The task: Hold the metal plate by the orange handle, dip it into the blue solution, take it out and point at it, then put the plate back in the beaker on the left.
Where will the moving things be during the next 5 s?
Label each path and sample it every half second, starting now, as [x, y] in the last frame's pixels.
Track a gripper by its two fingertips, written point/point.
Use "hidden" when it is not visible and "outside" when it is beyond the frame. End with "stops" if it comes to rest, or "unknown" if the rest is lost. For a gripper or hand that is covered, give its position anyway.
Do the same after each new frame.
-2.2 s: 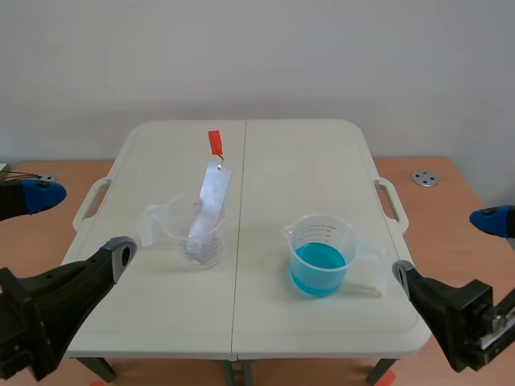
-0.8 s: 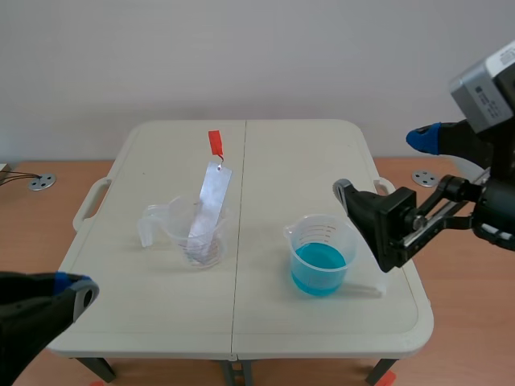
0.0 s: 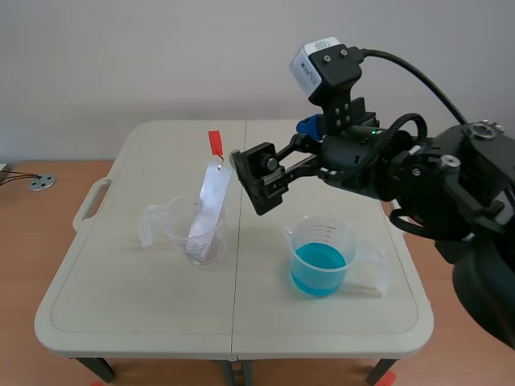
metal plate with orange handle: [209, 205] [209, 205] [209, 205] [209, 205] [202, 206] [189, 205] [181, 185] [182, 151] [223, 122] [301, 115] [344, 123]
robot's left gripper: outside outside outside outside outside outside outside outside outside outside [82, 239]/[82, 239]
robot's right gripper: [245, 156]/[306, 132] [197, 160]/[255, 144] [170, 154]/[228, 137] [179, 152]/[217, 141] [194, 147]/[202, 145] [163, 150]/[164, 150] [161, 124]/[161, 123] [150, 74]/[150, 74] [195, 24]/[196, 24] [298, 12]/[298, 12] [334, 31]/[334, 30]

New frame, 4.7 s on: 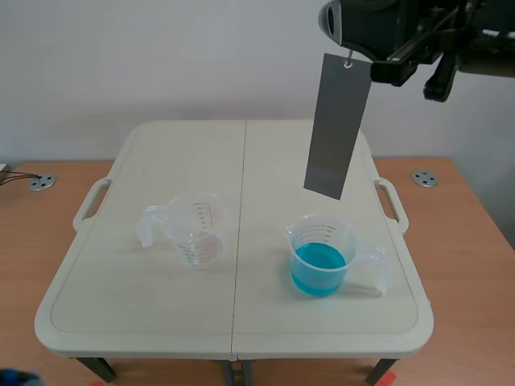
metal plate with orange handle: [338, 116] [348, 128] [348, 138] [349, 138] [350, 138] [351, 138] [350, 138] [351, 139] [353, 144] [356, 163] [347, 190]
robot's left gripper: [37, 384]/[37, 384] [123, 212]/[123, 212] [197, 209]/[197, 209] [249, 209]/[249, 209] [265, 200]/[265, 200] [268, 200]/[268, 200] [267, 202]/[267, 202] [201, 209]/[201, 209] [86, 284]/[86, 284] outside outside
robot's right gripper: [332, 17]/[332, 17] [335, 42]/[336, 42] [349, 48]/[349, 47] [349, 48]/[349, 47] [349, 49]/[349, 49] [349, 49]/[349, 49] [349, 49]/[349, 49] [350, 51]/[350, 51] [352, 56]/[353, 56] [354, 94]/[355, 94] [344, 123]/[344, 123]

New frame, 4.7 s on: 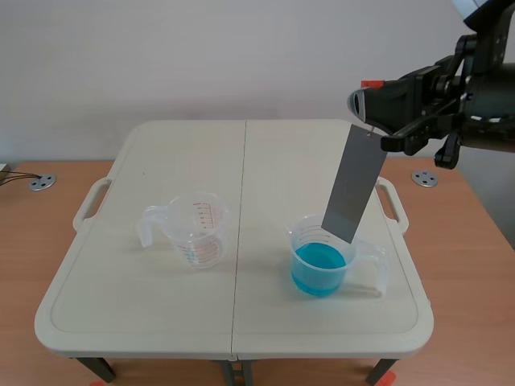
metal plate with orange handle: [356, 173] [340, 202] [330, 220] [331, 222] [331, 223] [332, 224] [332, 224] [332, 224] [327, 216] [331, 196] [354, 150]
robot's right gripper: [358, 101]/[358, 101] [333, 144]/[333, 143] [324, 175]/[324, 174] [323, 176]/[324, 176] [324, 177]/[324, 177] [324, 177]/[324, 177] [324, 177]/[324, 177] [324, 177]/[324, 176] [318, 166]/[318, 165] [319, 129]/[320, 128] [347, 64]/[347, 64]

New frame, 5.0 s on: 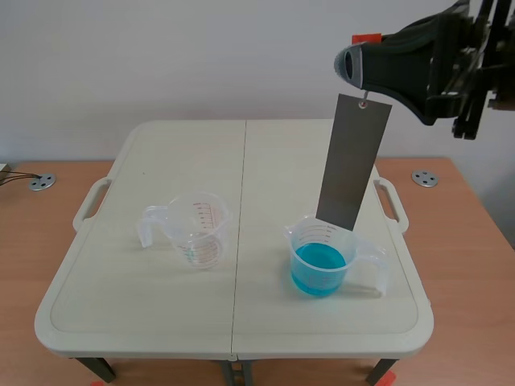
metal plate with orange handle: [354, 150] [368, 132] [377, 121] [379, 119] [380, 119] [381, 119] [381, 121] [381, 120] [381, 113] [344, 96] [306, 78]
robot's left gripper: outside [121, 272]/[121, 272] [204, 218]/[204, 218] [251, 207]/[251, 207] [280, 198]/[280, 198] [290, 202]/[290, 202] [285, 193]/[285, 193] [181, 197]/[181, 197] [61, 286]/[61, 286] outside outside
robot's right gripper: [347, 64]/[347, 64] [391, 11]/[391, 11] [391, 11]/[391, 11] [391, 11]/[391, 11] [391, 11]/[391, 11] [391, 11]/[391, 11] [391, 11]/[391, 11] [391, 11]/[391, 11] [392, 2]/[393, 2] outside outside

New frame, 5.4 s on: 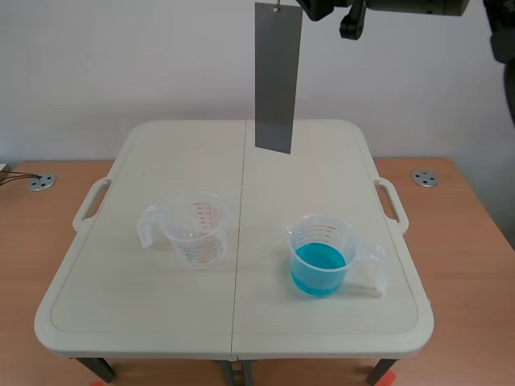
metal plate with orange handle: [277, 64] [236, 86] [196, 107] [175, 128] [167, 153] [177, 169] [190, 194] [198, 210] [207, 207] stops
robot's left gripper: outside outside outside outside outside outside outside outside outside outside [29, 309]/[88, 356]
robot's right gripper: outside outside [157, 37]/[158, 37] [144, 52]/[145, 52] [136, 81]/[136, 81] [147, 105]/[147, 105] [159, 140]/[159, 140] [170, 162]/[171, 161] [153, 173]/[188, 152] [158, 153]/[212, 130] [239, 98]/[297, 70]

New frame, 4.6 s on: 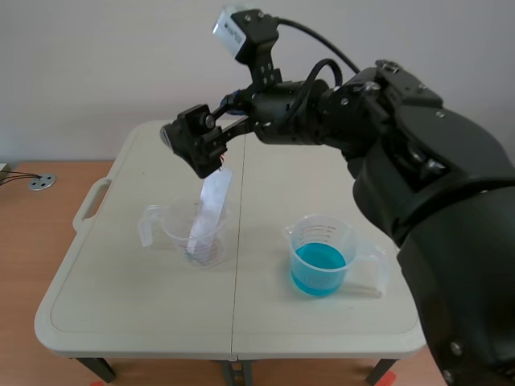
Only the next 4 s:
robot's left gripper: outside [45, 260]/[106, 304] [74, 141]/[151, 179] [112, 134]/[188, 174] [136, 158]/[208, 200] [135, 169]/[205, 210] stops
robot's right gripper: [170, 126]/[225, 103] [259, 113]/[315, 86] [299, 173]/[352, 139] [298, 253]/[352, 215] [300, 247]/[355, 207] [307, 264]/[362, 215] stops

